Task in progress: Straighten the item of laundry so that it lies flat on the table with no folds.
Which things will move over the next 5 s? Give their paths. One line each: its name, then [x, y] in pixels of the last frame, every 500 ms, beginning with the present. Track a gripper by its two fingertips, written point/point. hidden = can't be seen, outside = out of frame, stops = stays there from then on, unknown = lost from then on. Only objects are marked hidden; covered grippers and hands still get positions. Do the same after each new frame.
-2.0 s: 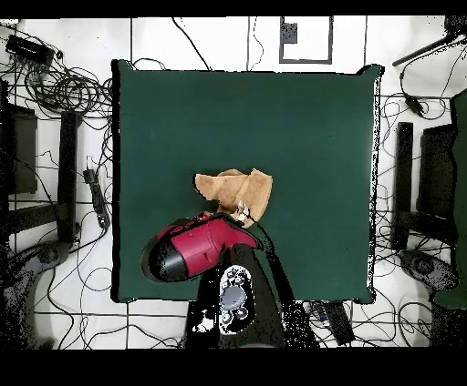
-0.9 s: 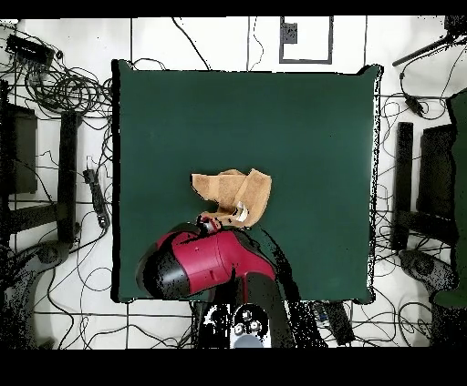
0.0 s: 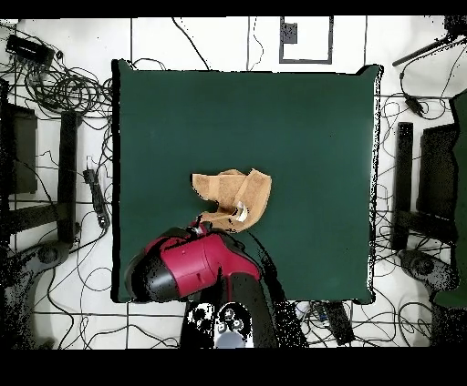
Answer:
gripper: [192, 230]/[202, 225] [192, 233]/[206, 227] [187, 232]/[199, 225] [179, 238]/[190, 229] [183, 236]/[194, 228] [194, 224]/[207, 217] [189, 220]/[202, 213] [188, 219]/[201, 211] [195, 219]/[208, 212] [199, 224]/[211, 216] [204, 226]/[215, 218]

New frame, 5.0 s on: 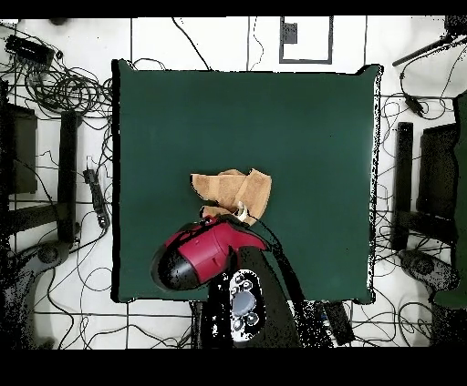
gripper: [203, 226]/[215, 218] [208, 225]/[220, 217] [216, 219]/[229, 212] [218, 207]/[232, 200] [214, 207]/[227, 200] [205, 214]/[217, 206] [211, 212]/[223, 204] [214, 208]/[226, 200] [218, 207]/[223, 204] [221, 207]/[221, 207] [223, 201]/[223, 201]

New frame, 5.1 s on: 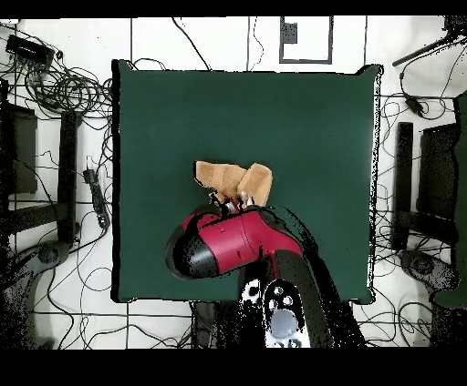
tan hand towel: [236, 192] [237, 192] [234, 206] [227, 221] [231, 210] [246, 200] [247, 201] [247, 201] [239, 200] [222, 200] [214, 201]
gripper: [225, 202]/[225, 202] [227, 207]/[227, 207] [222, 217]/[222, 217] [215, 232]/[215, 232] [255, 208]/[255, 208] [257, 190]/[257, 190] [255, 192]/[255, 192] [241, 194]/[241, 194] [210, 196]/[210, 196] [176, 206]/[176, 206] [165, 204]/[165, 204]

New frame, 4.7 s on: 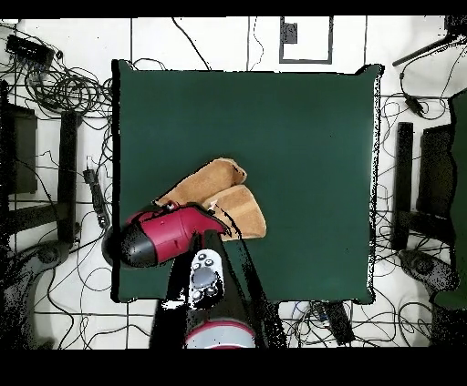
tan hand towel: [215, 201] [213, 202] [204, 202] [182, 205] [174, 205] [179, 205] [190, 198] [221, 193] [235, 193] [237, 194] [249, 194]
gripper: [167, 206]/[167, 206] [169, 202]/[169, 202] [163, 205]/[163, 205] [131, 209]/[131, 209] [122, 207]/[122, 207] [143, 196]/[143, 196] [180, 192]/[180, 192] [247, 181]/[247, 181] [276, 182]/[276, 182] [271, 184]/[271, 184] [297, 186]/[297, 186]

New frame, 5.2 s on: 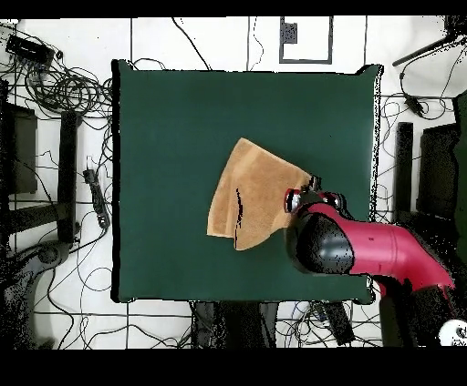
tan hand towel: [256, 194] [269, 194] [271, 196] [270, 196] [269, 195] [268, 191] [275, 178] stops
gripper: [309, 187]/[309, 187] [321, 189]/[321, 189] [322, 193]/[322, 193] [306, 184]/[306, 184] [301, 174]/[301, 174] [305, 161]/[305, 161] [308, 139]/[308, 139] [291, 138]/[306, 133] [290, 139]/[305, 134] [289, 143]/[305, 137] [281, 153]/[296, 146]

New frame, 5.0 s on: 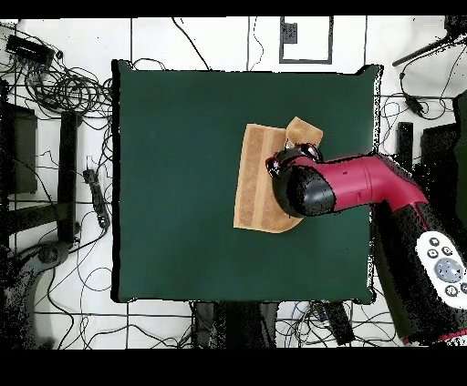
tan hand towel: [278, 176] [278, 176] [278, 176] [278, 176] [278, 176] [278, 176] [277, 177] [277, 177] [278, 179] [280, 185] [282, 195]
gripper: [281, 152]/[297, 146] [280, 156]/[295, 150] [284, 154]/[299, 148] [291, 168]/[305, 163] [291, 185]/[305, 180] [288, 193]/[302, 188] [284, 196]/[295, 192] [290, 194]/[290, 194] [295, 197]/[295, 197] [303, 210]/[303, 210] [307, 231]/[307, 231]

